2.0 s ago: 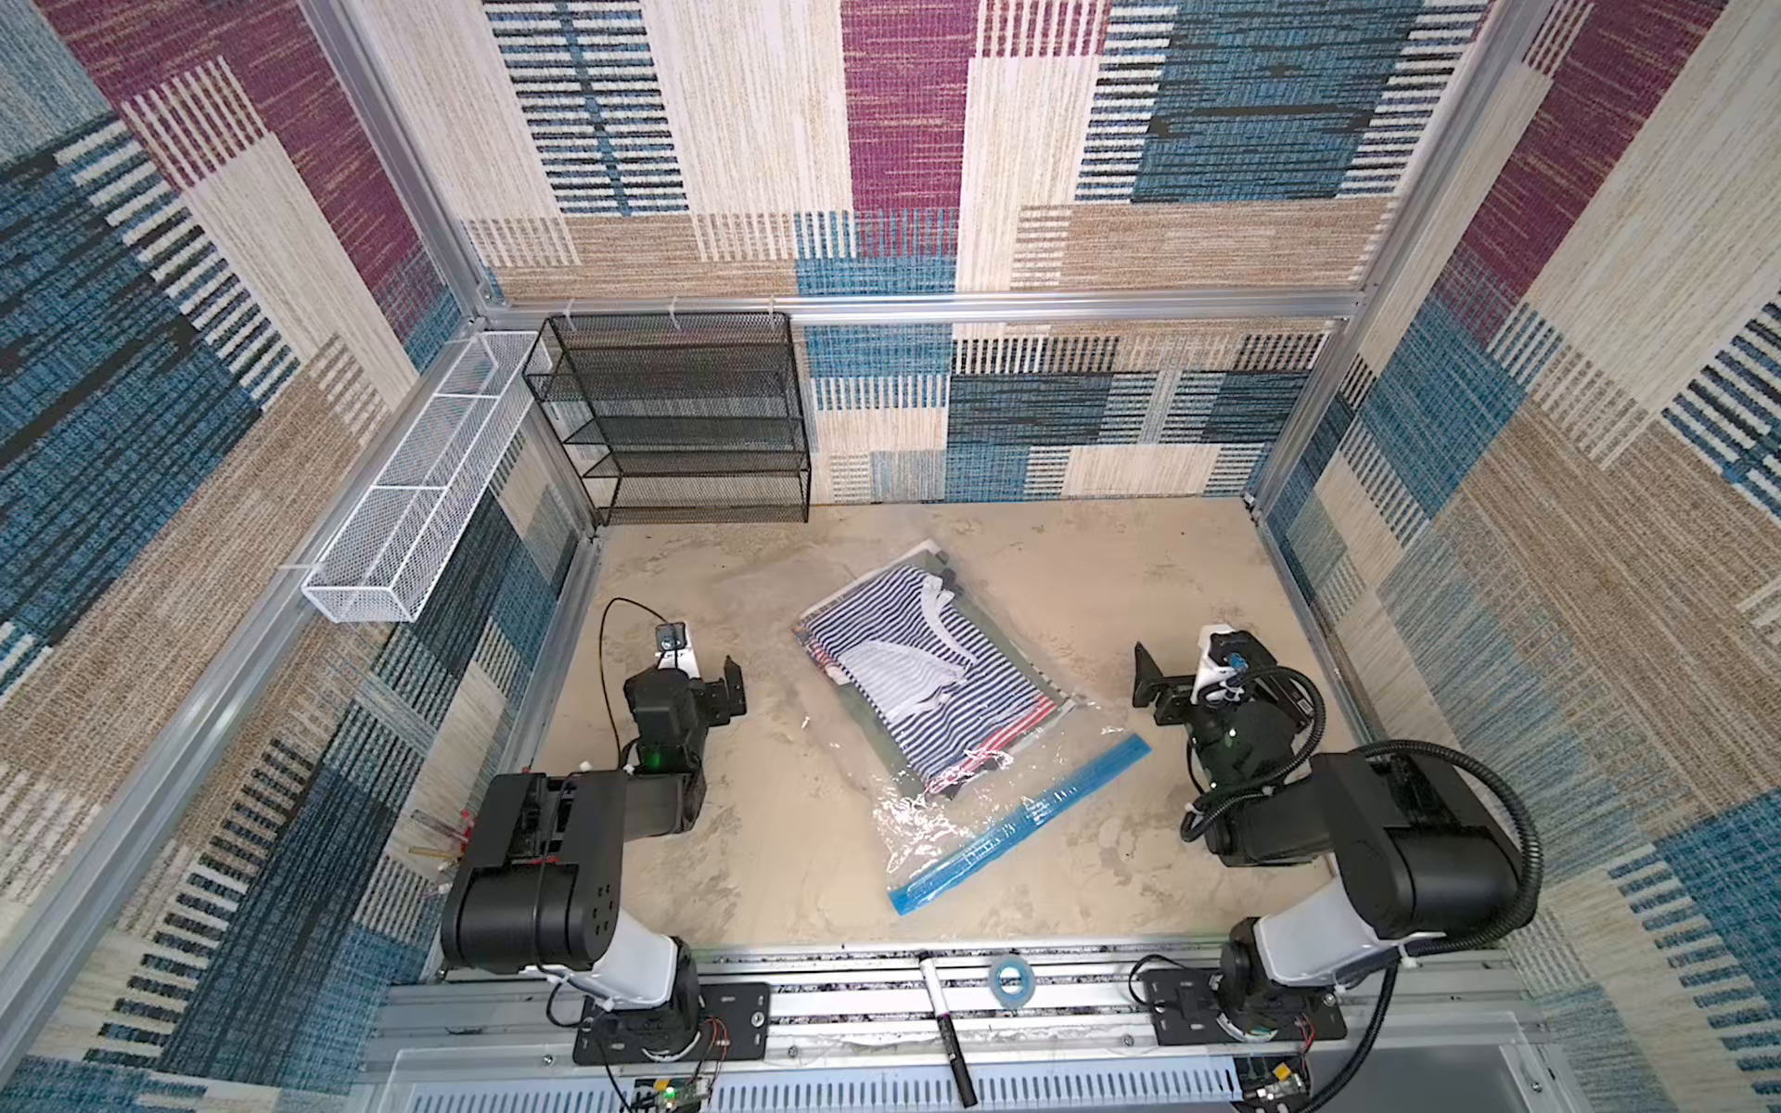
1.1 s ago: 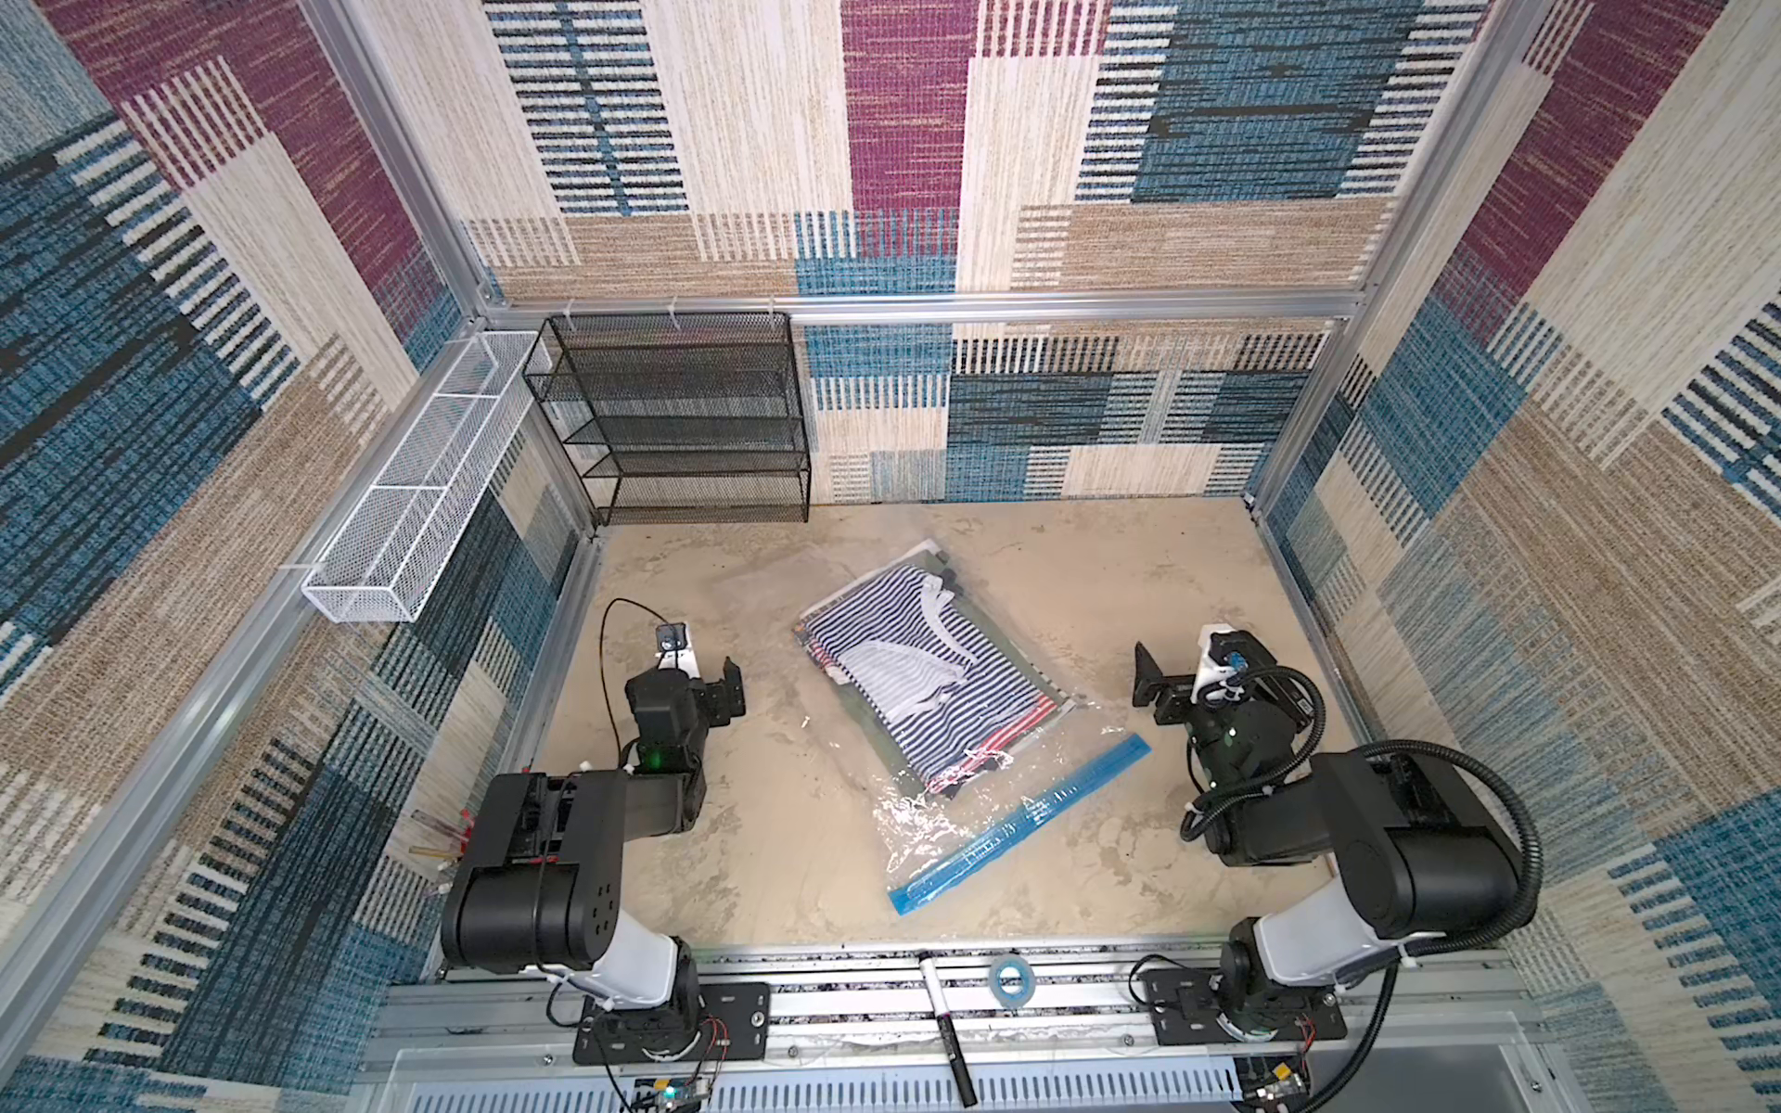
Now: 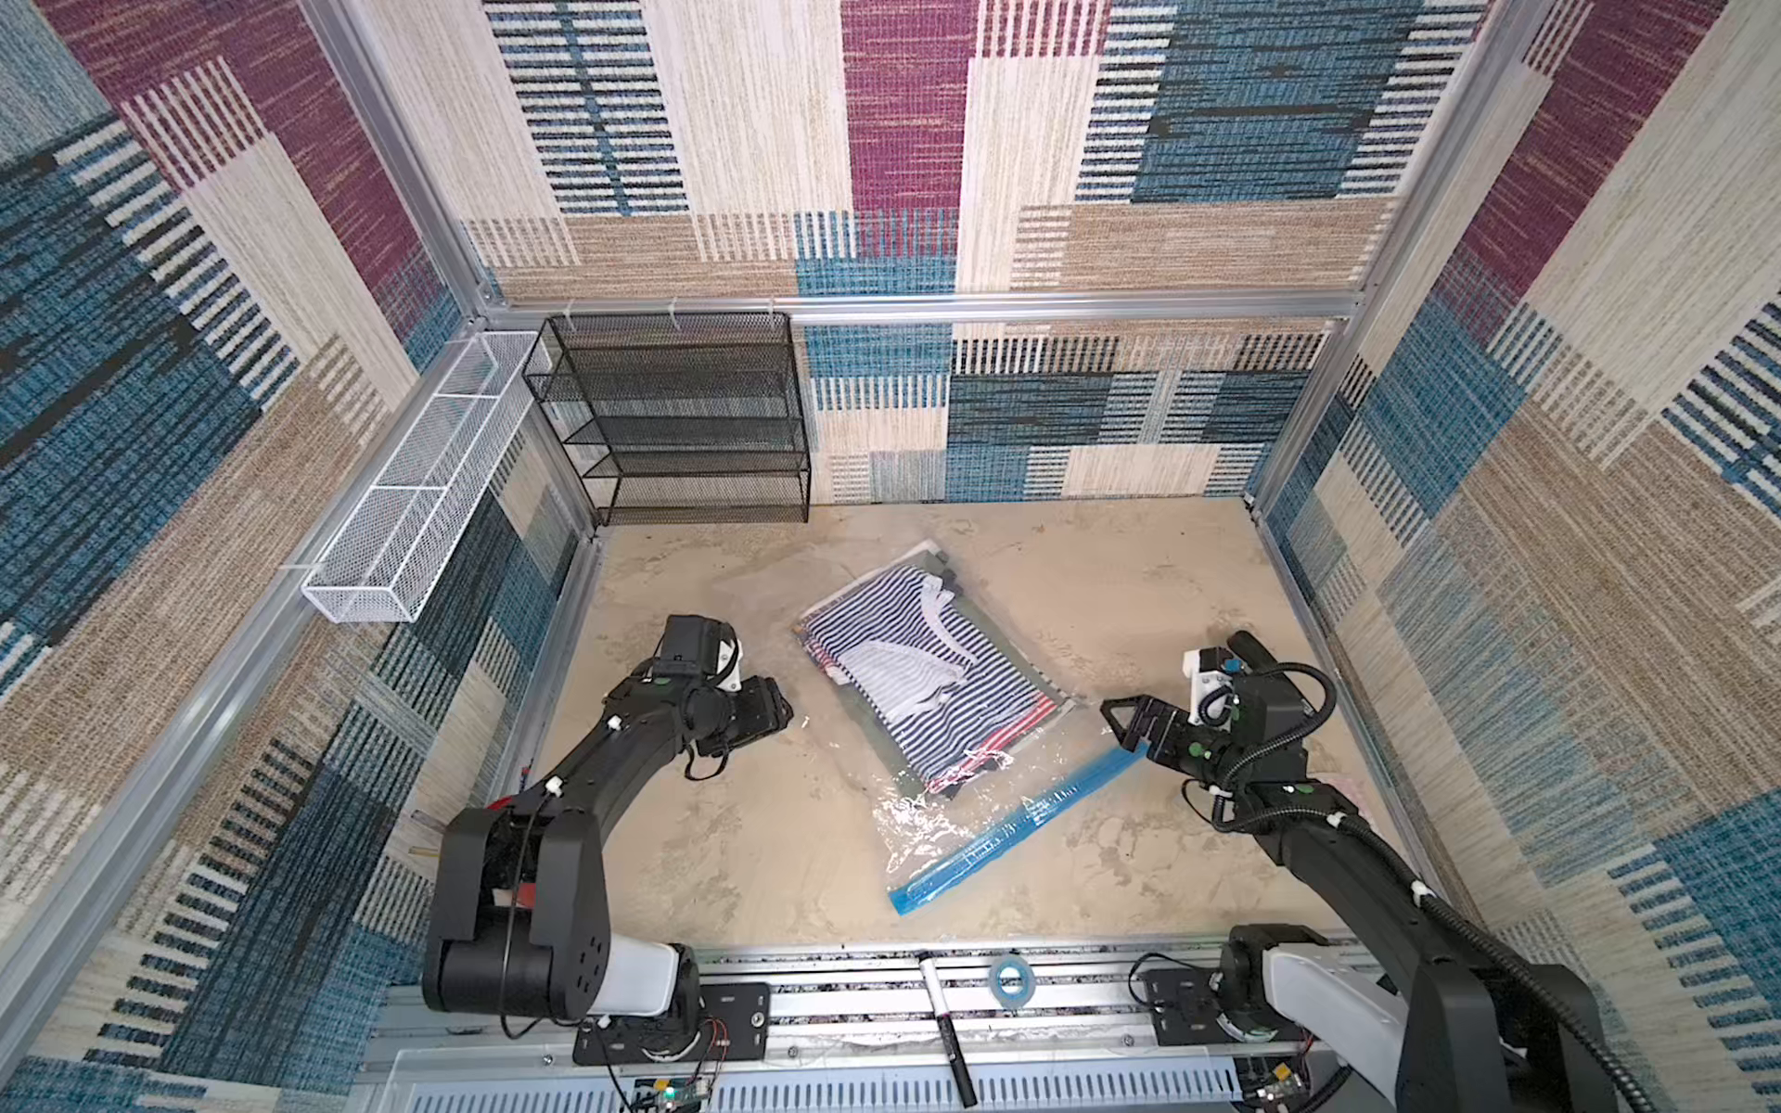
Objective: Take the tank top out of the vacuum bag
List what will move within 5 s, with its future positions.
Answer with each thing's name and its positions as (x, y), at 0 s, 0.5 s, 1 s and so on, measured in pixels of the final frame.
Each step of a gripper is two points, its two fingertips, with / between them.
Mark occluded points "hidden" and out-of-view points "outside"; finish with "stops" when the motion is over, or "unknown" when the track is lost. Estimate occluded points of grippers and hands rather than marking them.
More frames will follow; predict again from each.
clear vacuum bag with blue zip: (946, 718) (946, 718) (946, 718) (918, 726) (877, 709) (847, 686) stops
navy and white striped tank top: (924, 671) (924, 671) (924, 671) (894, 688) (852, 682) (819, 665) stops
red and white striped garment: (930, 679) (930, 679) (930, 679) (900, 697) (858, 689) (825, 671) stops
robot's left gripper: (753, 730)/(791, 714) (761, 702)/(796, 685) (789, 679)/(790, 679) (765, 732)/(766, 732) (748, 749)/(748, 748) (729, 714)/(729, 714) (721, 768)/(742, 751) (791, 754)/(814, 745) (813, 733)/(835, 726) (828, 721)/(848, 715) (827, 719)/(848, 714)
robot's right gripper: (1104, 704)/(1152, 724) (1084, 730)/(1129, 754) (1078, 733)/(1123, 758) (1046, 715)/(1081, 733) (962, 683)/(996, 694) (911, 612)/(944, 617) (961, 624)/(1001, 622) (986, 705)/(1022, 714) (974, 696)/(1006, 707) (970, 686)/(993, 694) (969, 657)/(969, 657)

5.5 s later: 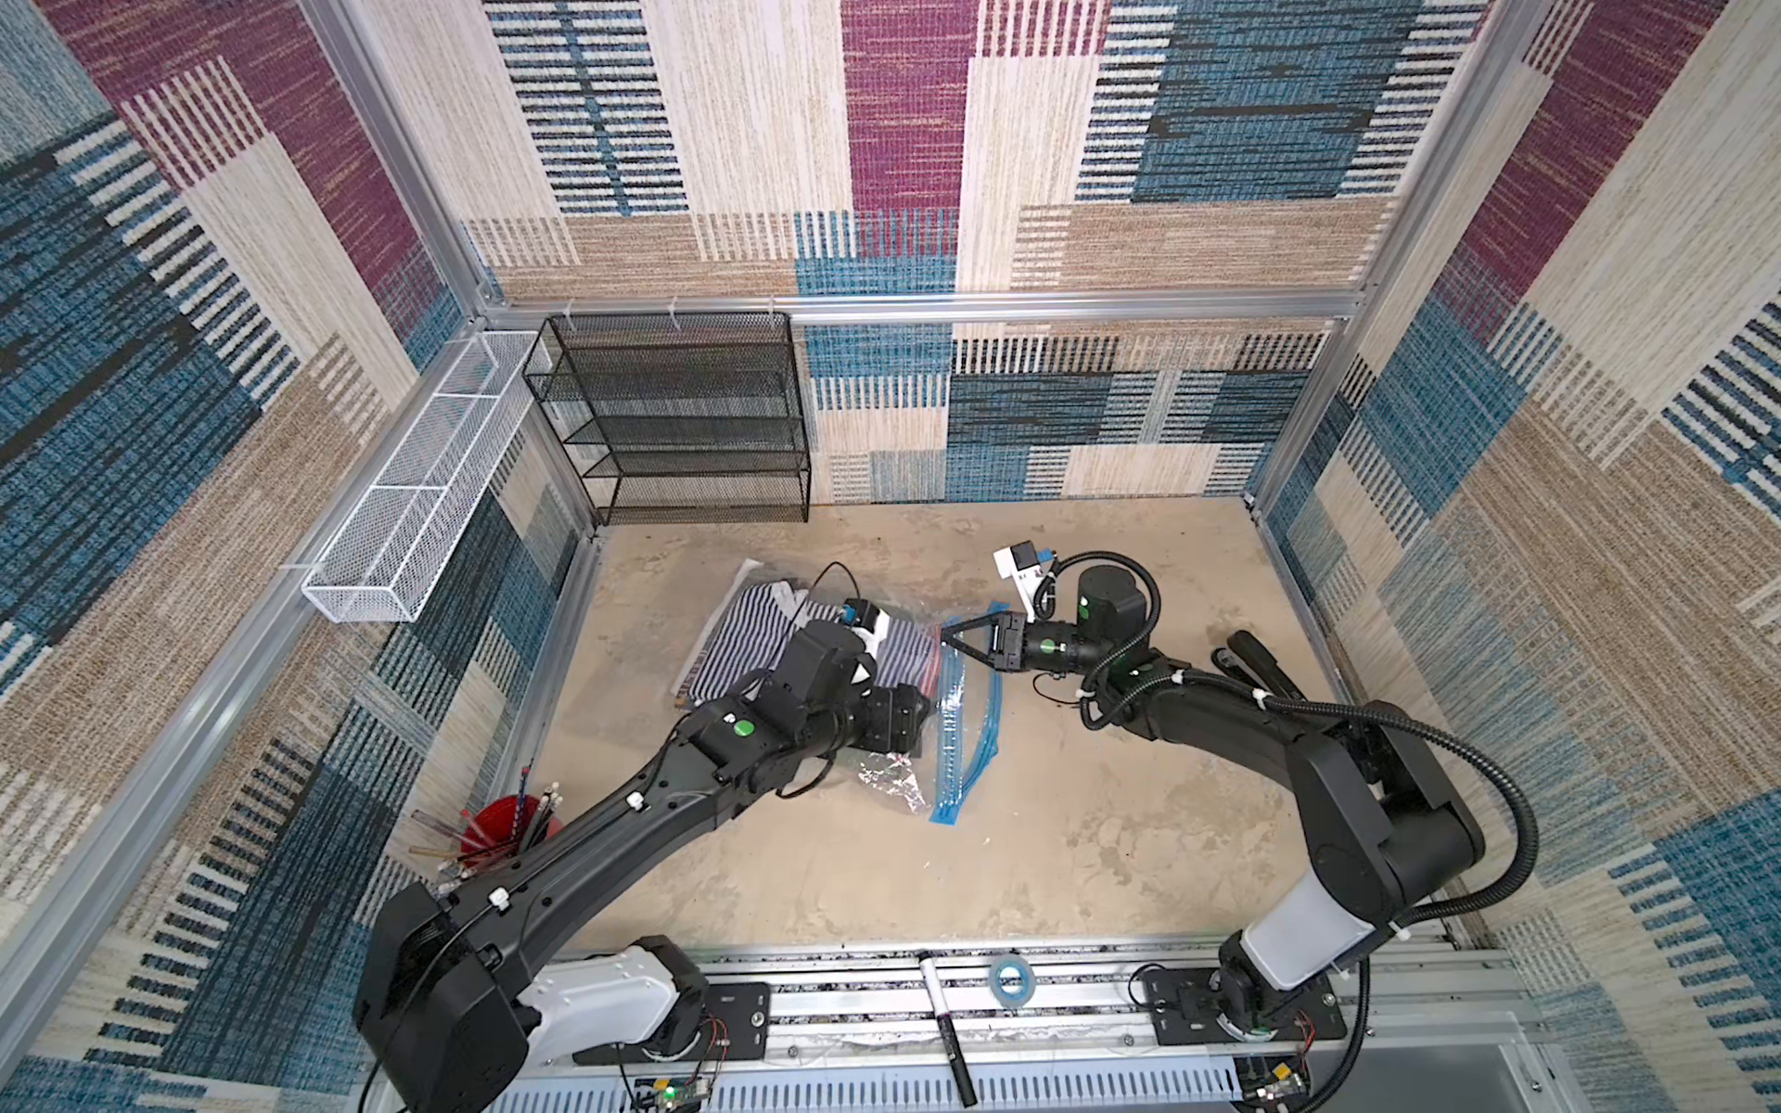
robot's left gripper: (869, 695)/(924, 704) (917, 690)/(973, 713) (920, 680)/(951, 693) (928, 680)/(930, 680) (906, 648)/(908, 649) (900, 697)/(901, 698) (895, 682)/(896, 683) (901, 678)/(902, 679) (906, 676)/(907, 677) (905, 676)/(906, 677) (880, 679)/(881, 679)
robot's right gripper: (943, 635)/(943, 635) (939, 632)/(940, 632) (940, 629)/(941, 629) (950, 622)/(982, 629) (956, 676)/(985, 682) (905, 693)/(926, 698) (893, 687)/(912, 693) (890, 690)/(910, 698) (882, 685)/(900, 693) (887, 679)/(888, 680) (884, 659)/(885, 659)

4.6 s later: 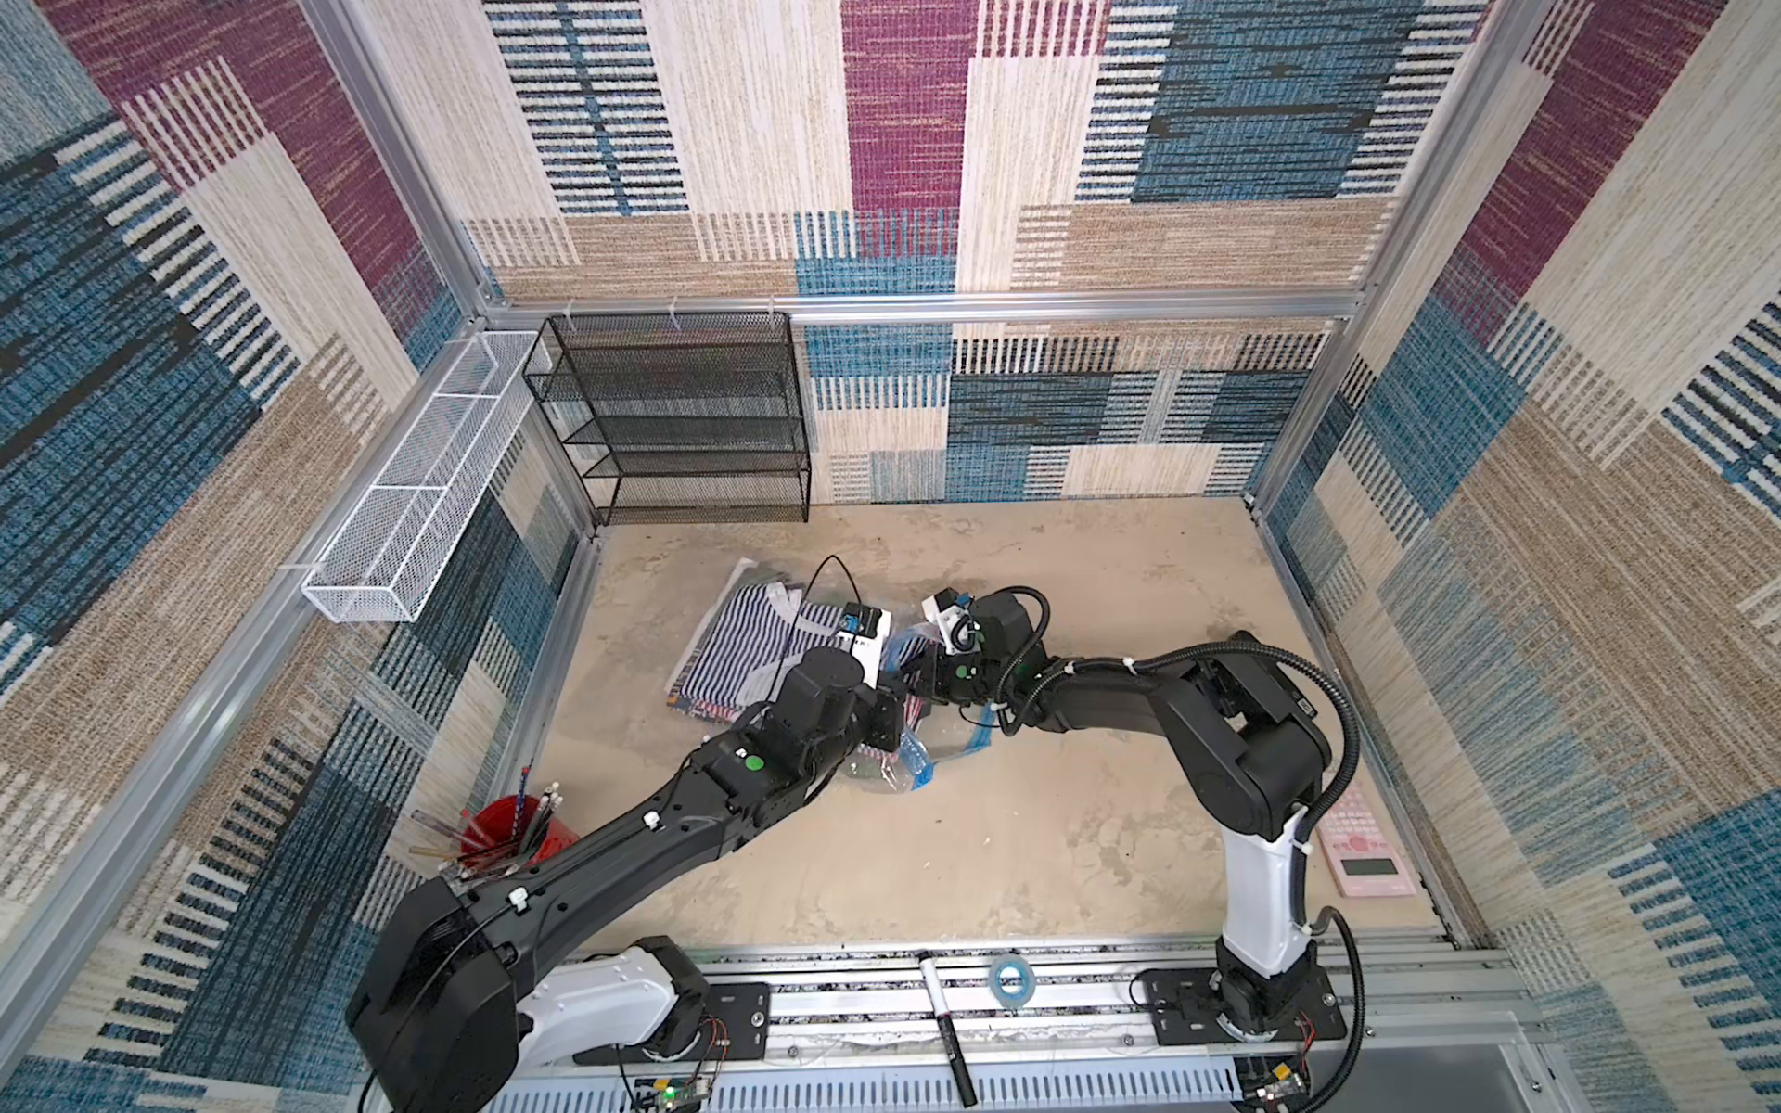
robot's left gripper: (899, 677)/(900, 677) (869, 678)/(871, 678) (858, 677)/(859, 678) (860, 680)/(861, 680) (865, 687)/(865, 687) (868, 696)/(870, 697) stops
robot's right gripper: (887, 678)/(889, 679) (886, 658)/(886, 659) (879, 685)/(900, 691) (883, 684)/(906, 691) (888, 685)/(912, 693) (901, 679)/(924, 687) (899, 670)/(923, 677) (895, 674)/(917, 681) (887, 680)/(910, 687) (873, 675)/(896, 683) (865, 672)/(879, 676)

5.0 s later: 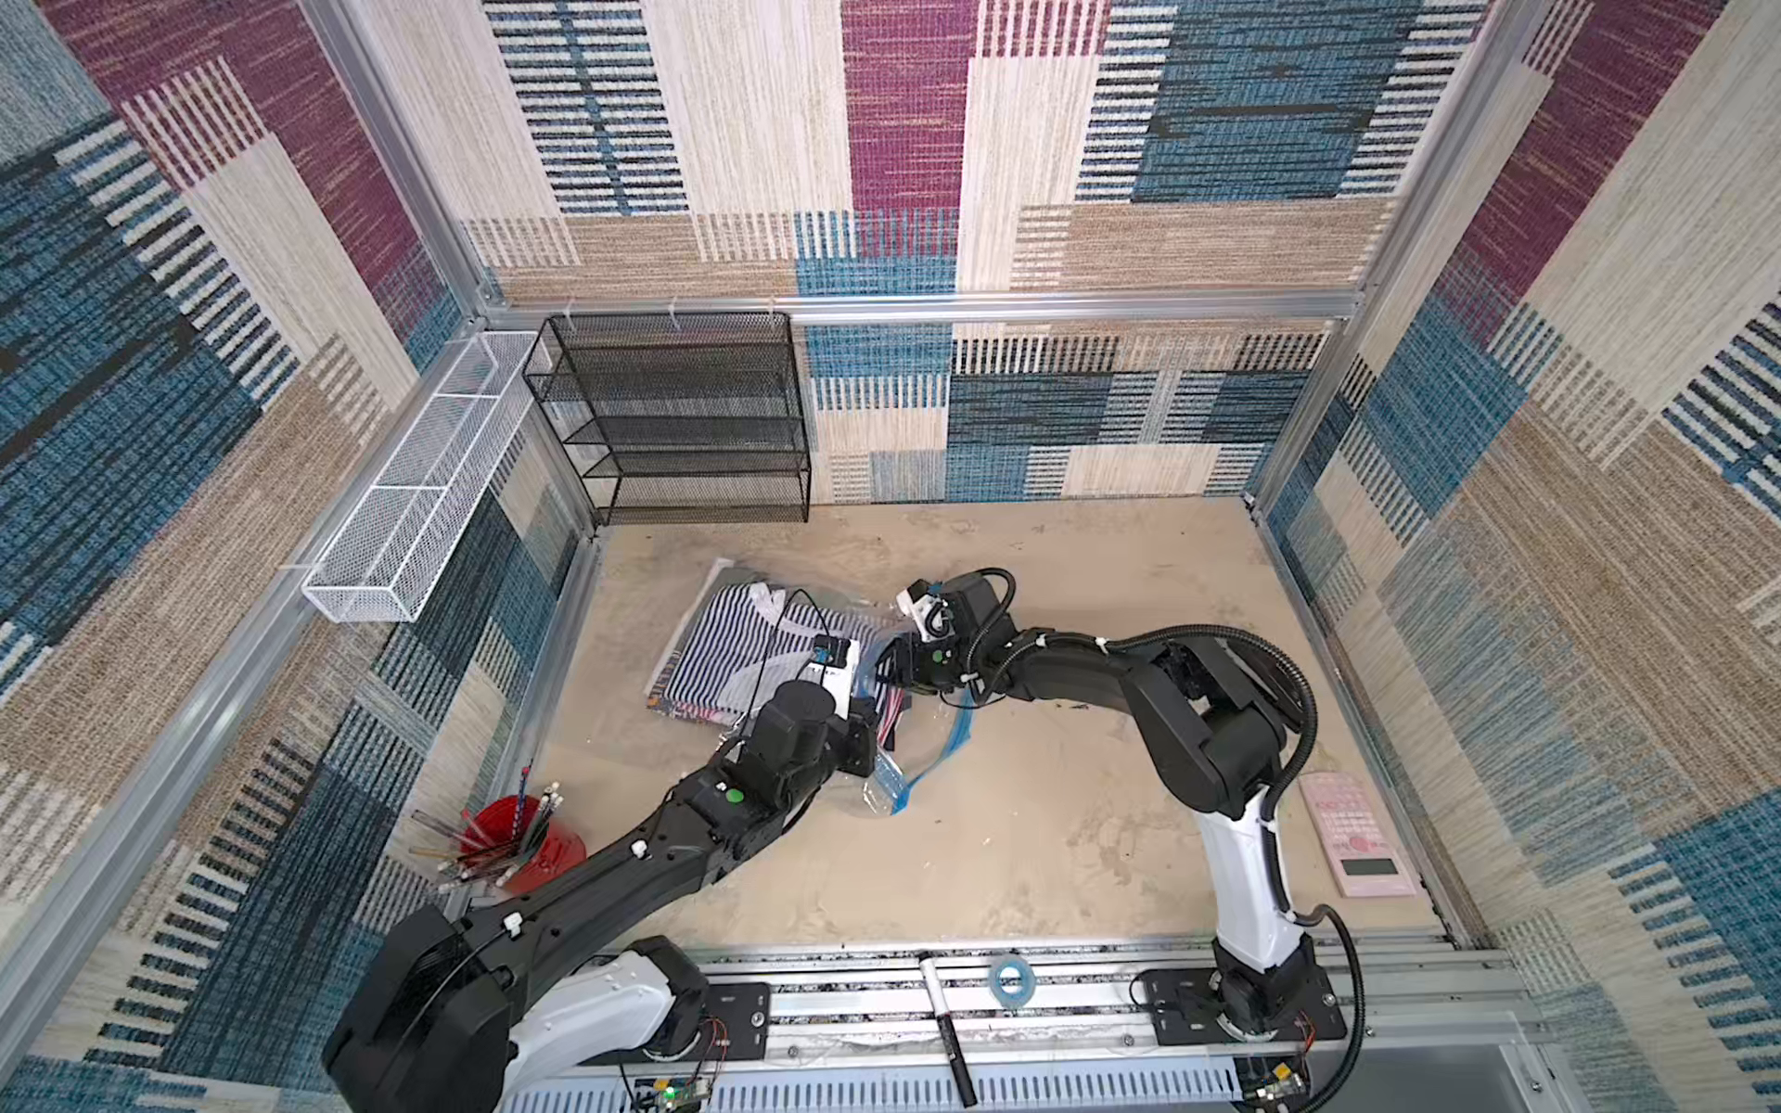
navy and white striped tank top: (776, 657) (790, 659) (804, 662) (831, 666) (864, 679) (888, 694) (886, 696) (889, 696) (896, 696) (960, 693) (1035, 615)
red and white striped garment: (788, 671) (798, 674) (808, 678) (814, 682) stops
robot's right gripper: (865, 672)/(879, 676) (866, 659)/(867, 660) (883, 671)/(884, 672) (893, 674)/(894, 674) (927, 680)/(929, 681) (945, 714)/(957, 718) (923, 718)/(953, 730) (915, 707)/(919, 708) (923, 680)/(924, 680) (965, 660)/(966, 660) (1066, 547)/(1067, 548)

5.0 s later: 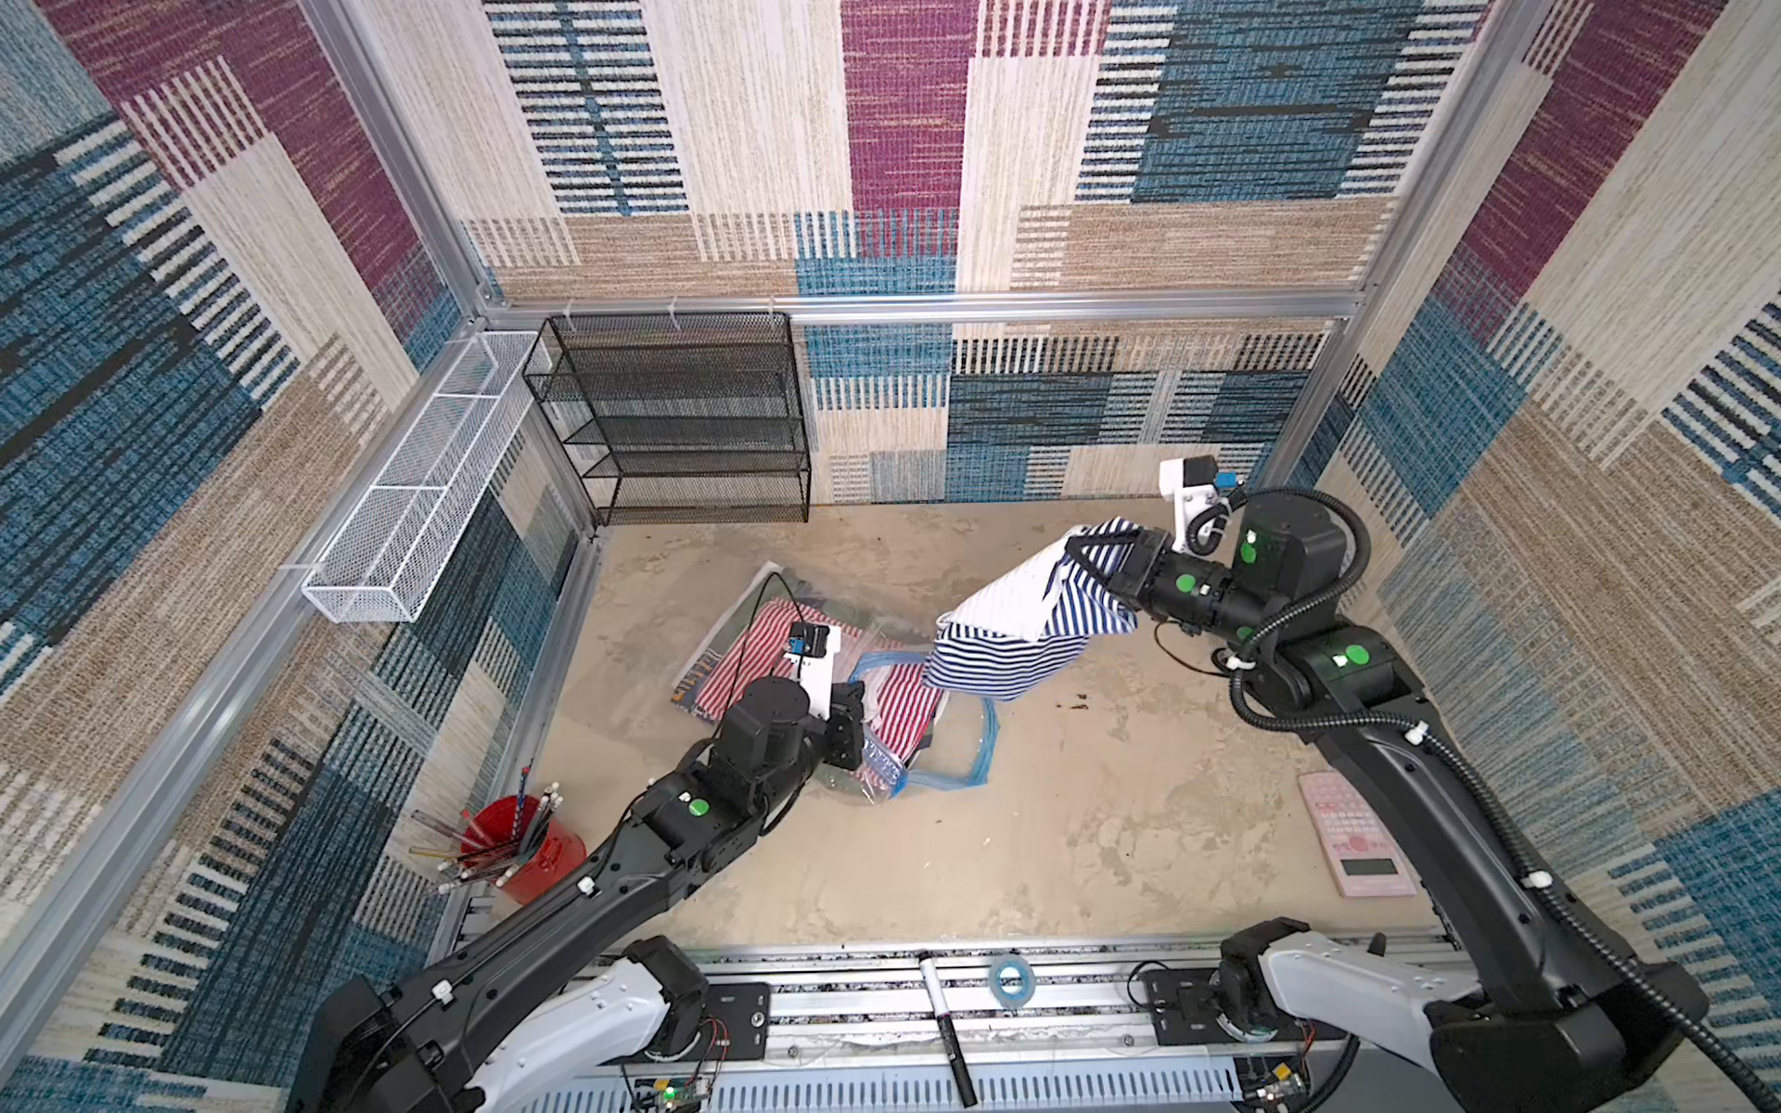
navy and white striped tank top: (1035, 615) (1084, 571) (1085, 538) (1089, 498) (1078, 536) (1069, 590) (1074, 613) stops
robot's right gripper: (1066, 547)/(1067, 548) (1112, 508)/(1114, 510) (1101, 488)/(1102, 489) (1109, 403)/(1111, 404) (1104, 555)/(1105, 556) (1116, 616)/(1117, 618) (1111, 624)/(1121, 670) (1135, 608)/(1165, 656) (1123, 657)/(1147, 696) (1120, 635)/(1130, 647) (1144, 617)/(1196, 633)

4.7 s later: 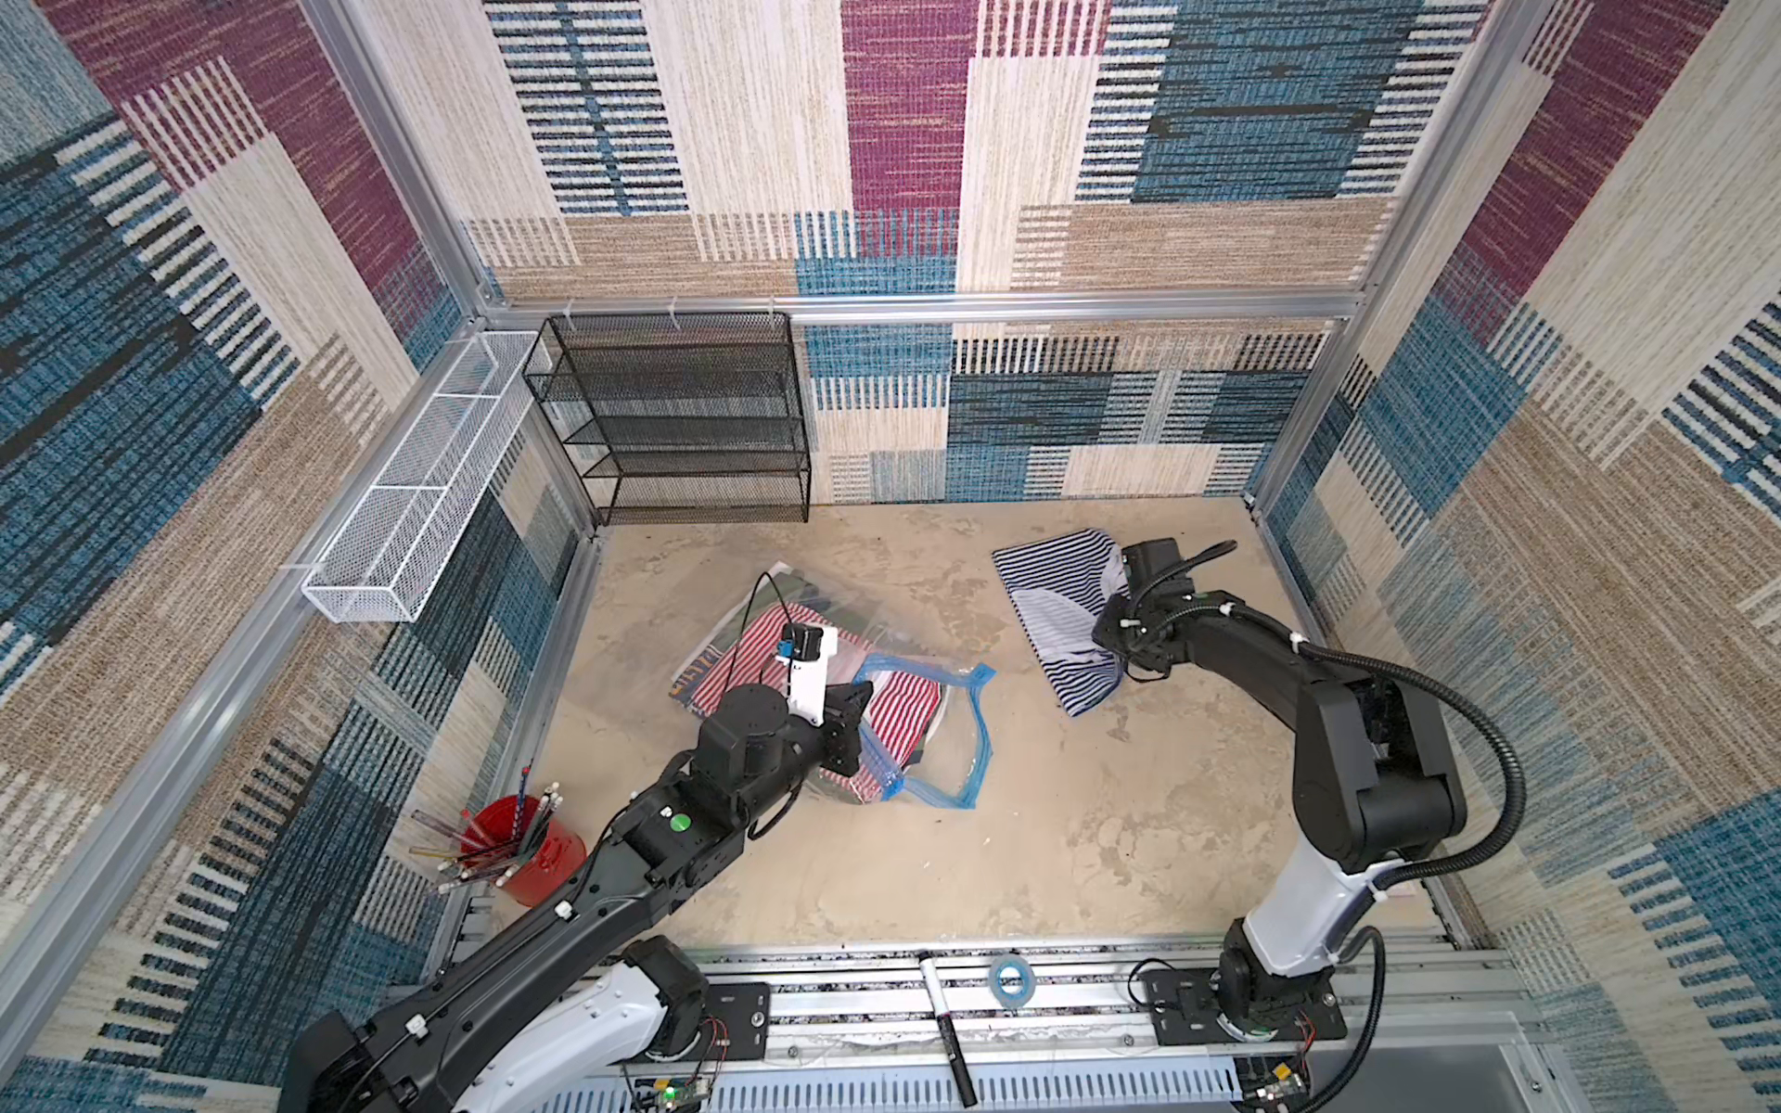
robot's left gripper: (871, 686)/(872, 687) (870, 688)/(871, 688) (877, 678)/(878, 678) (891, 689)/(892, 690) (893, 693)/(894, 693) (914, 713)/(915, 713) stops
robot's right gripper: (1105, 630)/(1129, 643) (1143, 632)/(1199, 646) (1074, 668)/(1129, 684) (1004, 704)/(1052, 702) (940, 762)/(962, 760) (909, 768)/(934, 775) (894, 760)/(916, 768) (890, 753)/(911, 760) (892, 742)/(914, 749) stops

